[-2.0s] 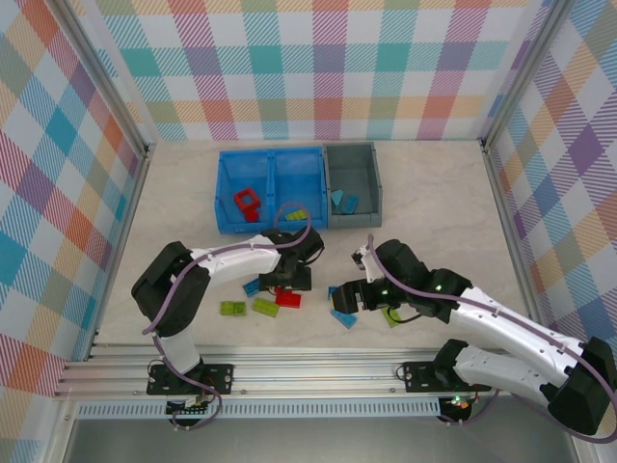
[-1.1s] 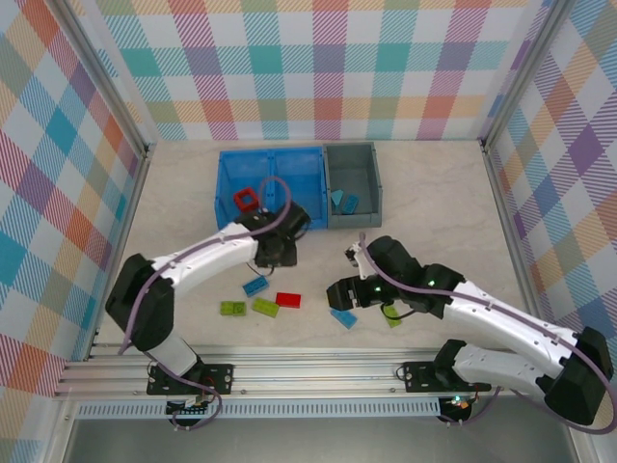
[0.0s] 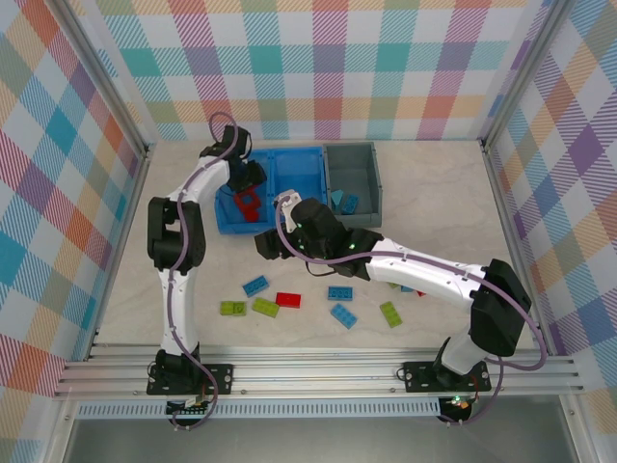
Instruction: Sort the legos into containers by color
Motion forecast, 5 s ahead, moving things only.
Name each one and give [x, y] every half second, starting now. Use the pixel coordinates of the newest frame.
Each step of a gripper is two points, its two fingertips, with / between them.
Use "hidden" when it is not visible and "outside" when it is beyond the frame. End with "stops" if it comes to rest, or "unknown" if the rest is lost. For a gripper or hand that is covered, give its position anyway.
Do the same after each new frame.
lime green brick: [390, 314] [390, 314] [390, 314] [390, 314] [390, 314] [390, 314] [388, 310] hidden [298, 205] [294, 203] [290, 203]
robot's left gripper: [248, 185]/[259, 180] [245, 185]/[262, 177] [227, 180]/[248, 169] [276, 271]/[300, 269] [307, 296]/[332, 301] [306, 295]/[331, 299] [305, 291]/[330, 295] [262, 244]/[291, 240] [256, 236]/[284, 231] [258, 237]/[287, 232] [249, 244]/[278, 238]
robot's right gripper: [258, 238]/[280, 227] [258, 240]/[281, 229] [280, 248]/[302, 238] [342, 275]/[367, 273] [378, 316]/[405, 318] [381, 317]/[400, 318] [383, 315]/[393, 315] [320, 243]/[329, 242] [295, 204]/[304, 204] [288, 203]/[302, 203] [286, 186]/[302, 186]

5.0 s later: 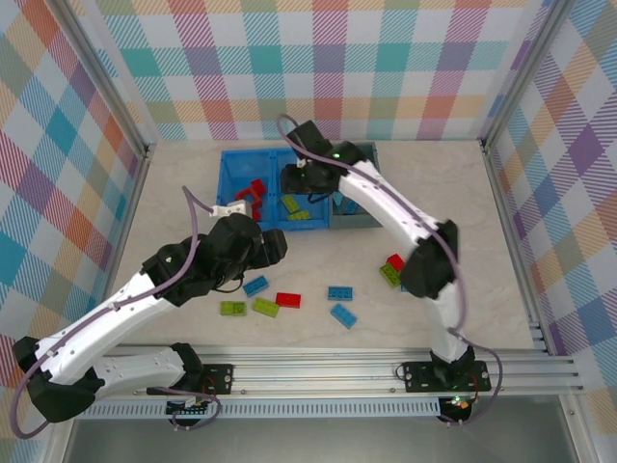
rectangular red brick: [288, 300] [288, 300] [288, 300] [288, 301] [288, 301] hidden hidden hidden [247, 177] stops
robot's left gripper: [249, 245]/[279, 239] [264, 292]/[296, 291] [273, 297]/[306, 298] [276, 294]/[306, 296] [279, 296]/[301, 297] [279, 291]/[300, 292] [250, 228]/[272, 226] [232, 209]/[252, 207] [234, 182]/[253, 178] [235, 177]/[253, 173] [234, 175]/[252, 172]
robot's right gripper: [288, 186]/[304, 185] [332, 265]/[360, 261] [338, 304]/[363, 297] [342, 314]/[366, 307] [341, 316]/[365, 310] [339, 316]/[363, 310] [312, 283]/[336, 275] [280, 255]/[304, 245] [282, 256]/[306, 245] [266, 237]/[290, 226] [254, 230]/[278, 218]

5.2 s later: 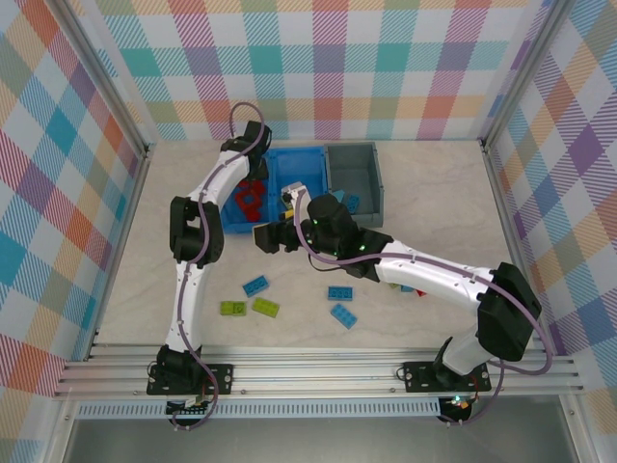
lime green brick: [390, 275] hidden hidden hidden [388, 274] [384, 272] hidden hidden [305, 199] stops
robot's left gripper: [233, 177]/[255, 174] [228, 160]/[253, 155] [240, 180]/[265, 176] [311, 276]/[339, 286] [313, 277]/[343, 286] [306, 275]/[335, 283] [296, 270]/[326, 277] [255, 243]/[289, 243] [262, 229]/[295, 228] [260, 234]/[293, 233] [237, 251]/[268, 246]
robot's right gripper: [254, 230]/[278, 218] [270, 229]/[295, 217] [344, 235]/[367, 237] [367, 277]/[395, 296] [374, 260]/[396, 281] [371, 264]/[392, 282] [372, 267]/[390, 279] [307, 215]/[327, 220] [296, 190]/[316, 198] [293, 195]/[317, 204] [288, 176]/[315, 185]

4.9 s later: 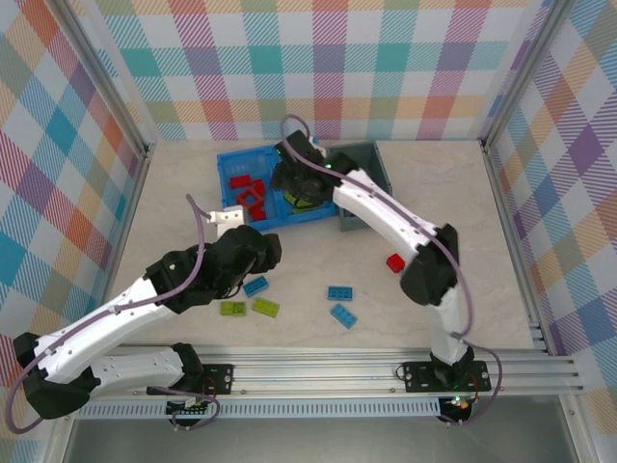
lime green brick: [265, 308] [265, 308] [265, 308] [265, 308] [265, 308] [265, 308] [265, 308] [265, 308] [269, 299] [293, 243] [303, 206]
robot's left gripper: [240, 245]/[271, 240] [230, 267]/[261, 261] [252, 286]/[278, 282] [239, 286]/[268, 280] [238, 293]/[264, 285] [232, 308]/[253, 293] [239, 317]/[260, 299] [257, 315]/[273, 297] [260, 312]/[266, 306] [291, 234]/[299, 228] [301, 202]/[309, 199]
robot's right gripper: [281, 181]/[308, 190] [317, 218]/[343, 218] [355, 262]/[382, 259] [346, 273]/[372, 270] [329, 288]/[354, 282] [316, 291]/[340, 281] [313, 294]/[336, 283] [314, 294]/[336, 283] [315, 293]/[338, 283] [322, 251]/[347, 244] [327, 225]/[353, 222]

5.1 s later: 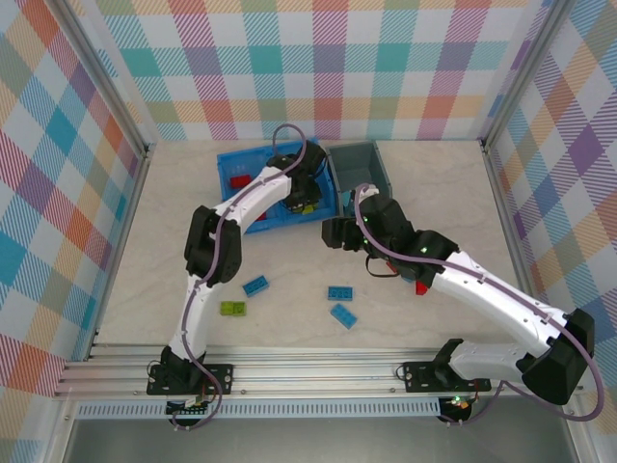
lime green brick: [305, 201] [307, 197] [310, 194] [312, 191] stops
blue brick: [340, 293] [340, 293] [340, 293] [340, 293] [340, 293] [340, 293] [340, 293] [339, 292] [338, 290] [338, 291] [346, 266]
robot's left gripper: [301, 203]/[309, 201] [306, 196]/[313, 193] [299, 182]/[307, 180] [305, 180]/[312, 178] [300, 185]/[314, 181] [305, 190]/[324, 185] [310, 282]/[333, 287] [278, 294]/[303, 296] [277, 294]/[302, 297] stops
robot's right gripper: [326, 226]/[352, 223] [326, 233]/[352, 231] [329, 237]/[354, 235] [330, 242]/[355, 240] [334, 240]/[360, 239] [390, 239]/[414, 255] [356, 262]/[382, 278] [342, 288]/[366, 308] [333, 280]/[350, 304] [335, 284]/[346, 304] [340, 279]/[345, 288]

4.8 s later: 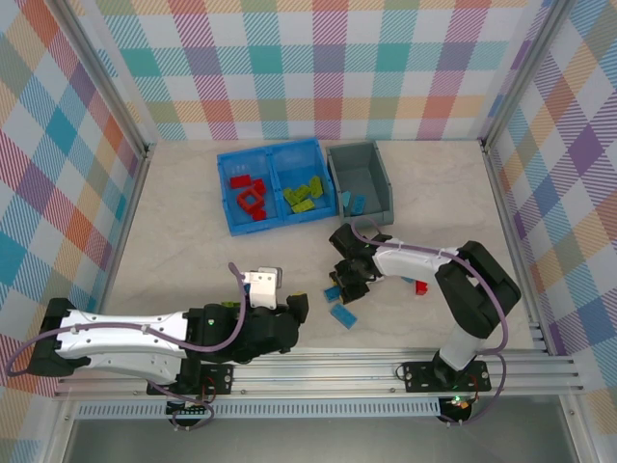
blue brick: [336, 291] [364, 214] hidden [359, 187] stops
robot's left gripper: [275, 292]/[301, 295] [292, 270]/[321, 274] [314, 243]/[341, 245] [316, 244]/[343, 246] [332, 251]/[359, 252] [370, 264]/[397, 254] [385, 268]/[408, 252] [388, 266]/[399, 258] [351, 265]/[358, 261] [256, 211]/[263, 206] [251, 199]/[259, 196]
robot's right gripper: [336, 286]/[341, 297] [362, 206]/[370, 214] [355, 181]/[364, 181] [355, 179]/[368, 179] [351, 155]/[373, 155] [401, 184]/[435, 186] [413, 238]/[444, 237] [414, 242]/[444, 242] [402, 251]/[428, 249] [345, 271]/[364, 261] [306, 270]/[326, 256]

